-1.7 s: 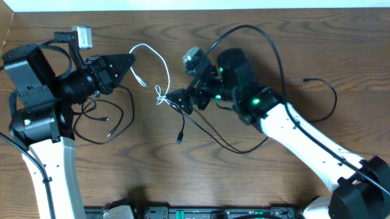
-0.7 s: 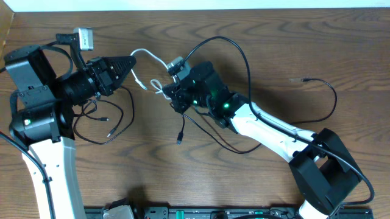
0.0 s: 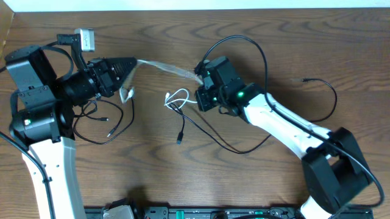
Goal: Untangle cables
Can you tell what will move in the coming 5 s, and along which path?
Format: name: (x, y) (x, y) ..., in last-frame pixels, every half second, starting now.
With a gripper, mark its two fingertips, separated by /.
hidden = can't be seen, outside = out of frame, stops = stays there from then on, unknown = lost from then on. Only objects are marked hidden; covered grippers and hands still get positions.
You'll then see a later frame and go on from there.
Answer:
white cable: (168, 82) (188, 73) (207, 63) (222, 61) (246, 62) (310, 73) hidden hidden hidden hidden hidden
robot's left gripper: (133, 60)/(135, 60) (133, 63)/(137, 64) (133, 64)/(138, 65) (135, 67)/(139, 68) stops
robot's right gripper: (199, 94)/(199, 94) (227, 57)/(227, 57) (253, 42)/(253, 42) (218, 50)/(218, 50) (240, 49)/(240, 49) (324, 47)/(324, 47) outside outside outside outside outside

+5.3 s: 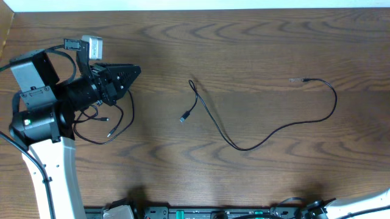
robot's left gripper: (134, 67)/(139, 68) (135, 69)/(140, 70) (136, 71)/(140, 73) (135, 72)/(140, 74) (136, 74)/(140, 75) (134, 77)/(139, 78) stops
robot's right gripper: outside outside (344, 53)/(369, 60) (267, 70)/(295, 63) (250, 85)/(271, 75) (234, 98)/(257, 86) (218, 115)/(235, 99) (218, 137)/(232, 118) (220, 143)/(234, 124) (217, 140)/(232, 121) (211, 143)/(224, 127)

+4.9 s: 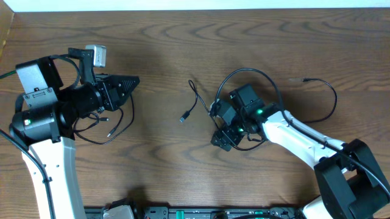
long black cable: (258, 116) (258, 116) (278, 103) (298, 90) (320, 79) (348, 81) (372, 97) (378, 106) (374, 106) (371, 105) (369, 105)
robot's right gripper: (212, 142)/(226, 125) (217, 142)/(227, 132) (235, 135)/(235, 135) (259, 91)/(259, 91) (295, 32)/(295, 32) outside outside outside outside outside outside

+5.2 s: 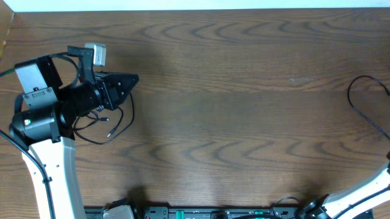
robot's left gripper: (132, 75)/(137, 76) (129, 73)/(135, 75) (129, 78)/(134, 80) (125, 83)/(131, 84) (103, 87)/(111, 87) (92, 92)/(99, 90) (109, 112)/(115, 110) (115, 120)/(121, 118) (116, 119)/(122, 116) stops
robot's right gripper: outside (388, 70)/outside (342, 88)/(372, 106) (292, 86)/(321, 93) (225, 93)/(249, 79) (222, 94)/(247, 85) (224, 91)/(250, 83) stops

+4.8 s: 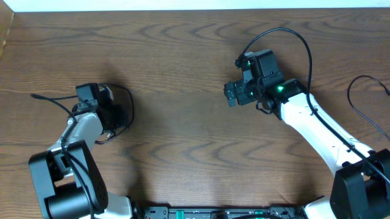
coiled black cable: (104, 115) (106, 114) (127, 112) (158, 112) (166, 113) stops
robot's left gripper: (118, 118)/(123, 116) (125, 115)/(130, 113) (155, 111)/(160, 110) (193, 114)/(198, 115) (197, 111)/(205, 113) (177, 94)/(189, 96) (145, 100)/(157, 99) (137, 104)/(149, 102) (139, 108)/(151, 105) (142, 111)/(153, 109) (143, 112)/(154, 109)
robot's right gripper: (225, 91)/(252, 83) (225, 91)/(252, 83) (246, 87)/(275, 85) (280, 88)/(309, 94) (269, 91)/(296, 93) (244, 97)/(267, 93) (211, 115)/(234, 106) (198, 120)/(223, 111) (191, 120)/(216, 113) (190, 118)/(214, 112) (189, 116)/(213, 110)

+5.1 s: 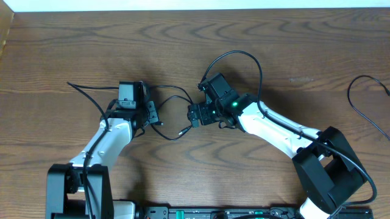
robot's left gripper: (143, 113)/(155, 110) (149, 114)/(160, 112) (158, 114)/(167, 112) (159, 115)/(168, 113) (159, 115)/(168, 113) (159, 115)/(168, 113) (161, 115)/(170, 113) stops
robot's right gripper: (189, 116)/(213, 110) (188, 116)/(213, 110) (190, 114)/(215, 109) (193, 113)/(219, 111) (193, 113)/(219, 106) (189, 120)/(215, 112) (186, 119)/(212, 116) (184, 113)/(210, 115) (184, 108)/(209, 115) (175, 100)/(195, 113) (173, 99)/(193, 114)

